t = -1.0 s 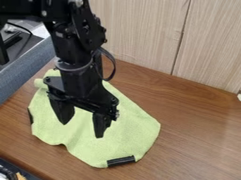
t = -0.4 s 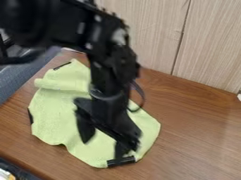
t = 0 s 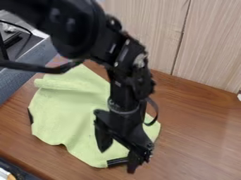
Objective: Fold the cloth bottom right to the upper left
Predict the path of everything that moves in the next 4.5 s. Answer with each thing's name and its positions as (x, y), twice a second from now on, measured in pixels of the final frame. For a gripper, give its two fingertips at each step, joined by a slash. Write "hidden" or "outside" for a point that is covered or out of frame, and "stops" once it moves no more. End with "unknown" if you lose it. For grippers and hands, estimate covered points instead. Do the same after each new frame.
light green cloth: (92, 115) (92, 115) (92, 115) (92, 116) (94, 120) (92, 110) (87, 110) (83, 109) stops
black robot gripper: (102, 152)/(131, 173) (103, 158)/(128, 176) (108, 160)/(127, 175) (116, 163)/(122, 168) (121, 160)/(127, 165) (116, 120)/(122, 125) (103, 116)/(109, 120) (91, 111)/(96, 115) (82, 108)/(93, 114) (80, 106)/(101, 116)

